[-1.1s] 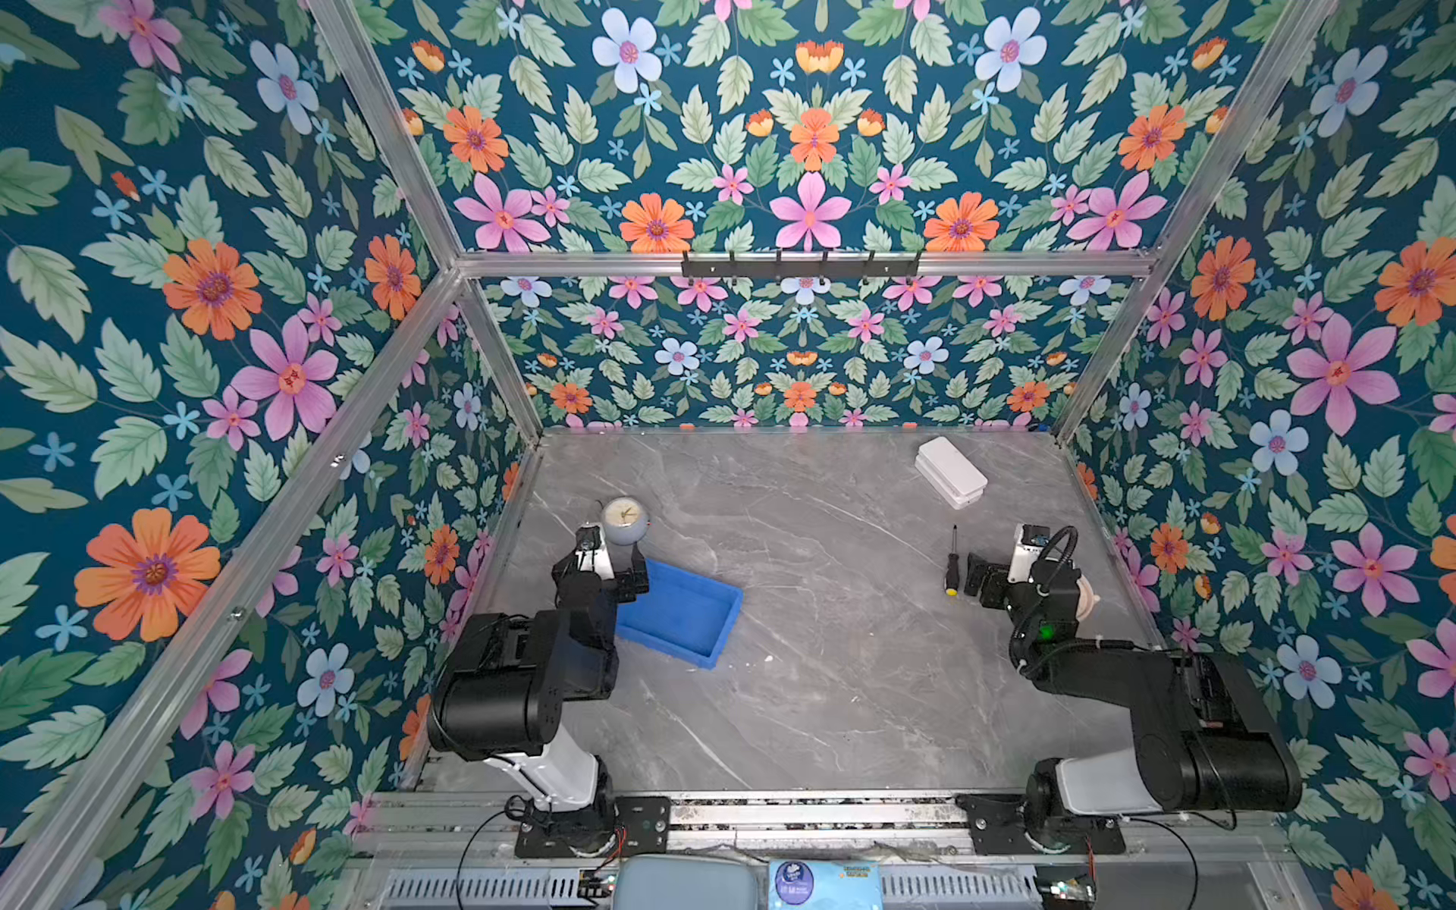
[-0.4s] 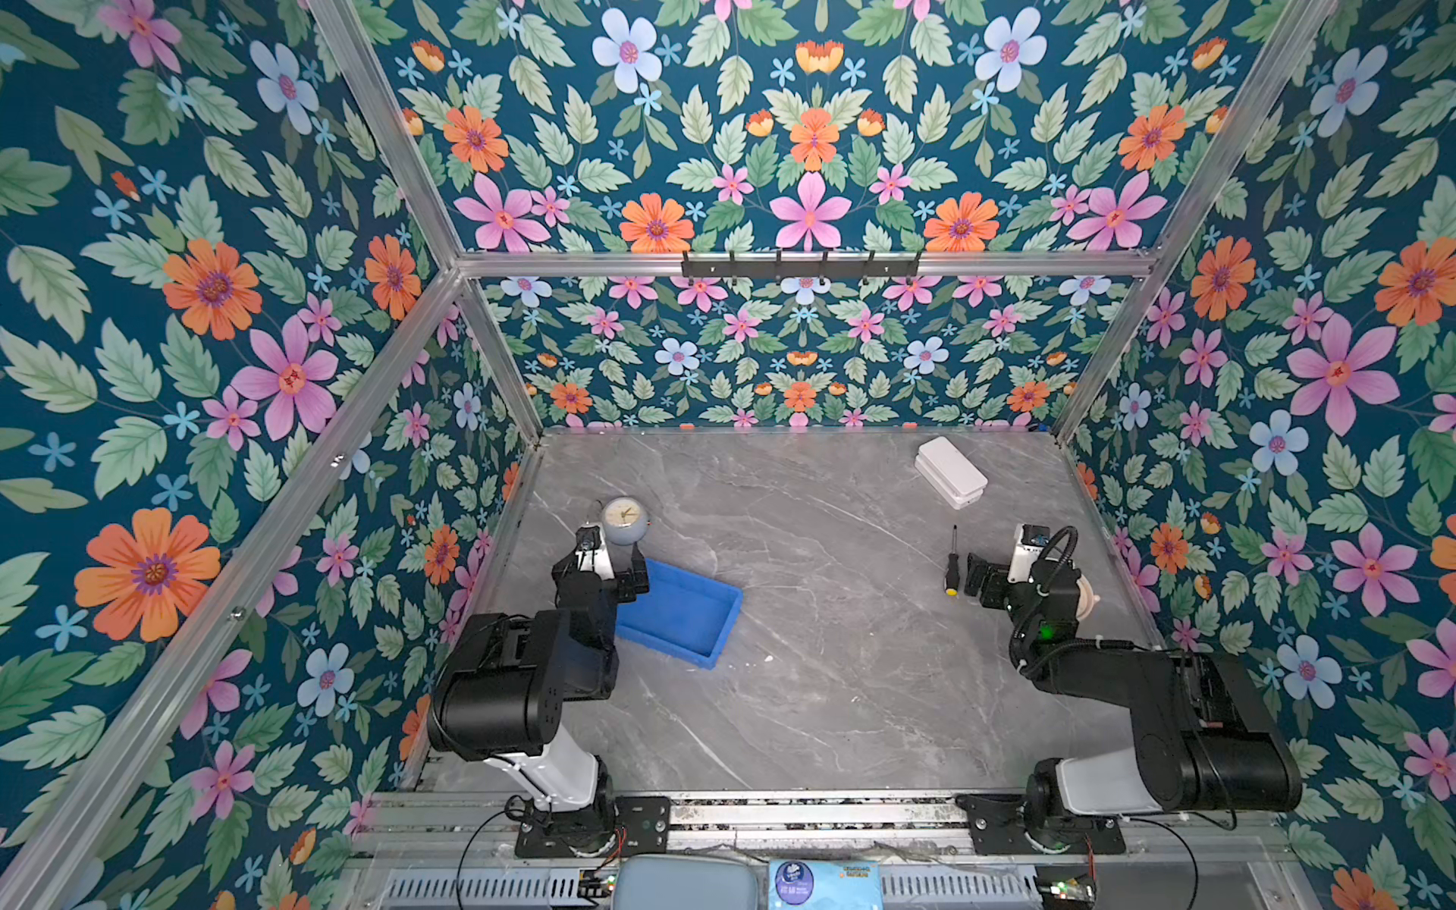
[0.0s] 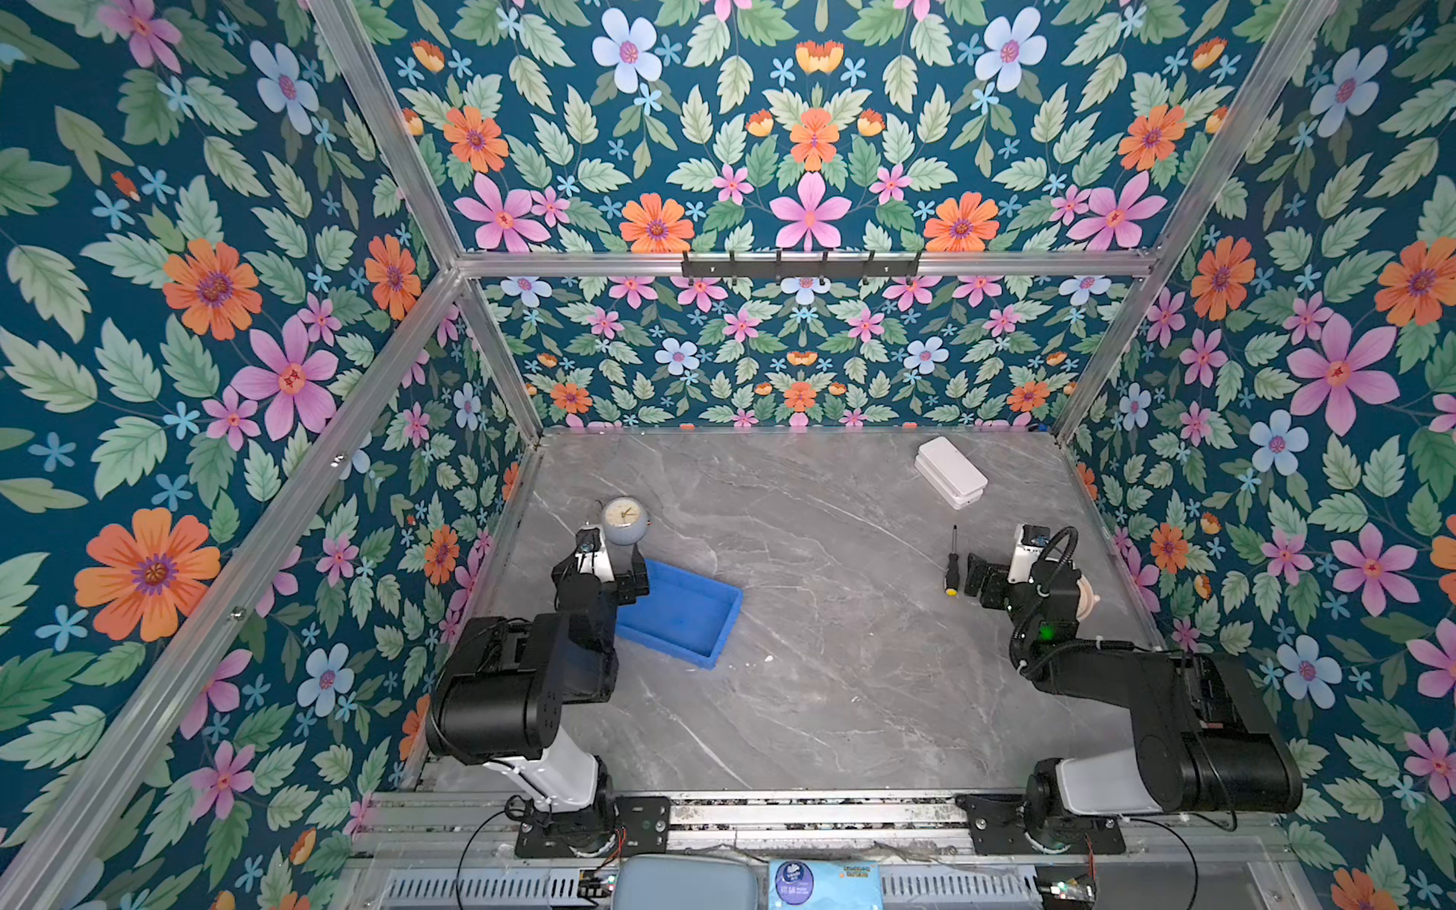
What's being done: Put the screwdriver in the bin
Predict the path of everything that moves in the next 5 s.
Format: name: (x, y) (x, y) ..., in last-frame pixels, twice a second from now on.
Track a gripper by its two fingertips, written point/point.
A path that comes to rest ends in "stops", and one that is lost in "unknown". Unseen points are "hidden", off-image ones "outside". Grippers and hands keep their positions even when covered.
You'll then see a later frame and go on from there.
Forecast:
black and yellow screwdriver: (953, 566) (953, 566) (953, 566) (953, 566) (953, 566) (953, 566) (951, 566) (930, 553) (906, 536) (850, 526) (828, 529)
left gripper: (571, 553)/(637, 548) (576, 530)/(651, 526) (689, 532)/(740, 557) (749, 562)/(797, 585) (777, 572)/(822, 598) (779, 575)/(823, 603) (781, 575)/(824, 605) (787, 558)/(831, 583) (793, 538)/(838, 556) (807, 526)/(842, 536) (812, 522)/(829, 533)
right gripper: (969, 555)/(1028, 562) (980, 535)/(1044, 544) (953, 551)/(1017, 557) (954, 571)/(1008, 576) (941, 579)/(990, 584) (934, 577)/(981, 583) (932, 576)/(966, 581) (924, 566)/(939, 566) (905, 551)/(917, 549) (859, 548)/(870, 540) (839, 552)/(850, 542)

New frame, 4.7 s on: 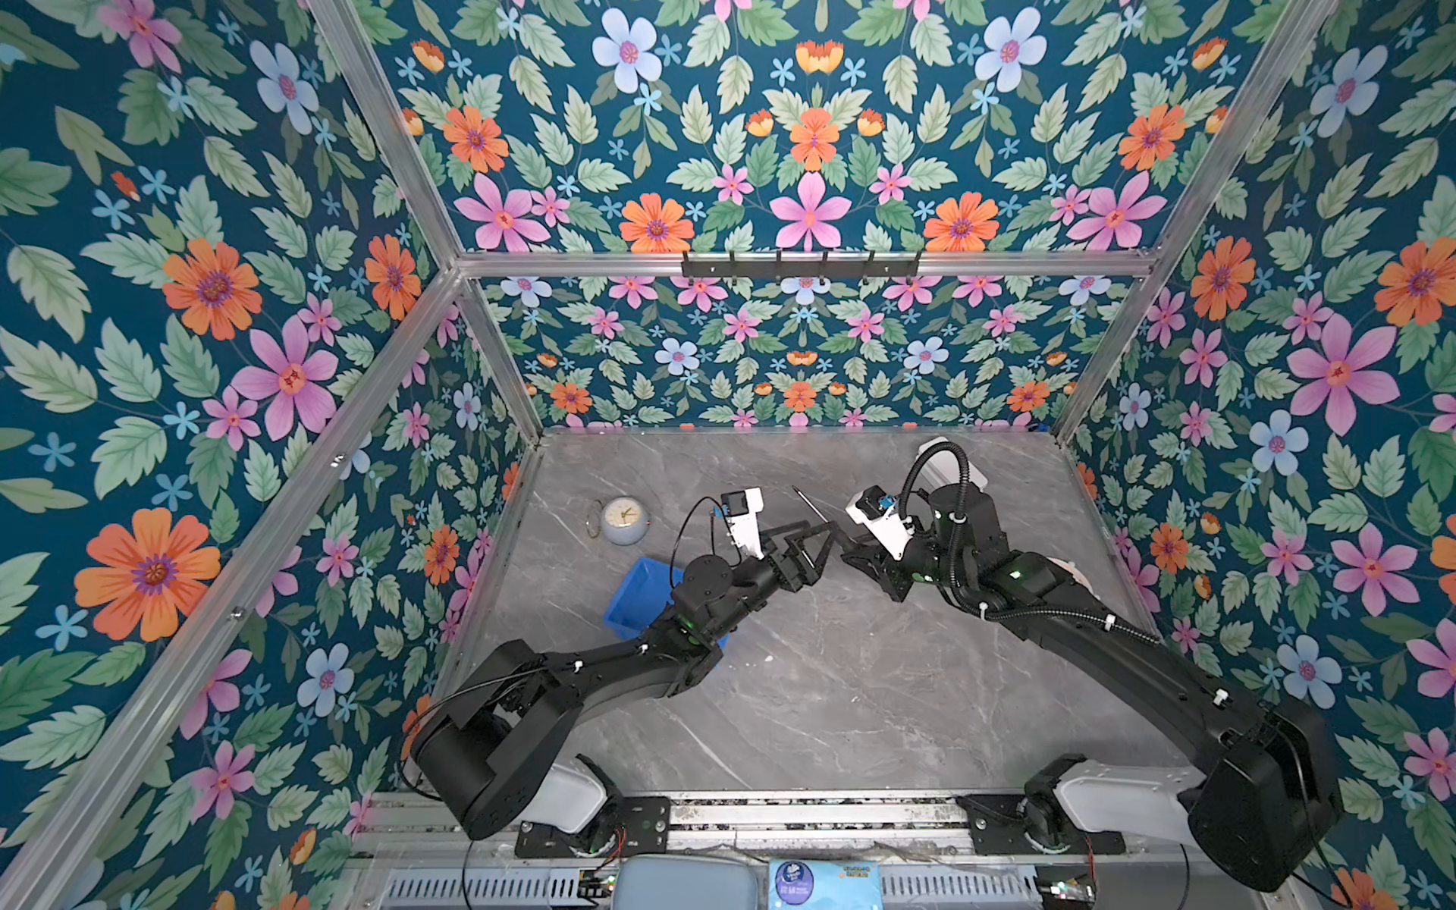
black and yellow screwdriver: (833, 528) (824, 530) (818, 532) (794, 540) (723, 572) (685, 606) stops
left gripper: (810, 521)/(833, 535) (813, 523)/(826, 531) (814, 525)/(822, 530) (789, 530)/(796, 535) (713, 562)/(720, 567) (678, 598)/(681, 605) (677, 590)/(685, 600) (682, 571)/(697, 584) (656, 529)/(697, 536) (605, 540)/(667, 535) (574, 563)/(643, 556)
right gripper: (844, 551)/(855, 541) (836, 552)/(847, 543) (830, 557)/(846, 539) (819, 581)/(851, 551) (792, 609)/(832, 575) (776, 618)/(819, 586) (776, 620)/(819, 587) (780, 621)/(821, 587) (816, 584)/(862, 561) (894, 555)/(951, 549) (950, 558)/(1011, 561)

